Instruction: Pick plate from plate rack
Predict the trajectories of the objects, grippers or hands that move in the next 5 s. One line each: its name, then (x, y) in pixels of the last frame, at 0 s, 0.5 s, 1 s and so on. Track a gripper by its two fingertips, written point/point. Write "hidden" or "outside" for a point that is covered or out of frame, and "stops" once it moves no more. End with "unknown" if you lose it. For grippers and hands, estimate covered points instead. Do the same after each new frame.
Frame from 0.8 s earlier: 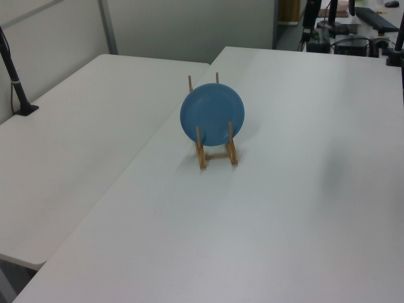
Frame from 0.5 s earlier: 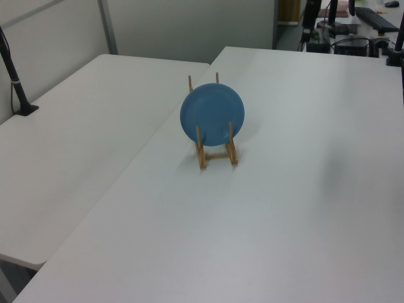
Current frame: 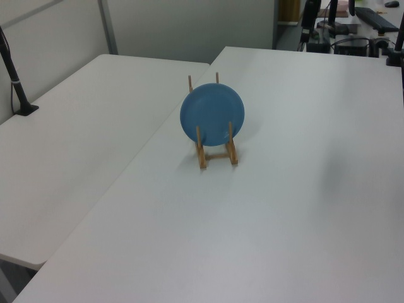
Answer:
blue plate: (212, 114) (212, 114) (212, 114) (212, 114) (212, 114) (212, 114) (209, 112) (209, 99) (221, 87) (268, 77) (305, 92)
gripper: (309, 31)/(304, 42) (309, 32)/(304, 43) (306, 34)/(310, 45) (275, 34)/(275, 47) (244, 57)/(238, 71) (231, 83)/(224, 96) (226, 88)/(225, 91) (227, 78)/(226, 79) (236, 63)/(235, 64) (283, 55)/(283, 56) (309, 71)/(309, 71)

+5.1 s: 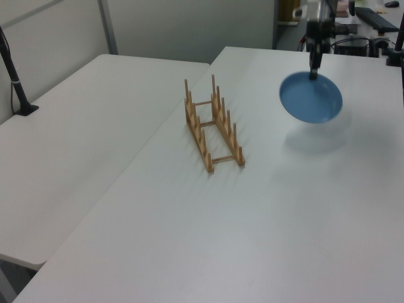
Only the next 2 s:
blue plate: (311, 97) (308, 115) (307, 124) stops
gripper: (313, 80)/(313, 81) (310, 105)/(310, 106) (309, 102)/(309, 104) (314, 40)/(311, 44) (329, 18)/(320, 21)

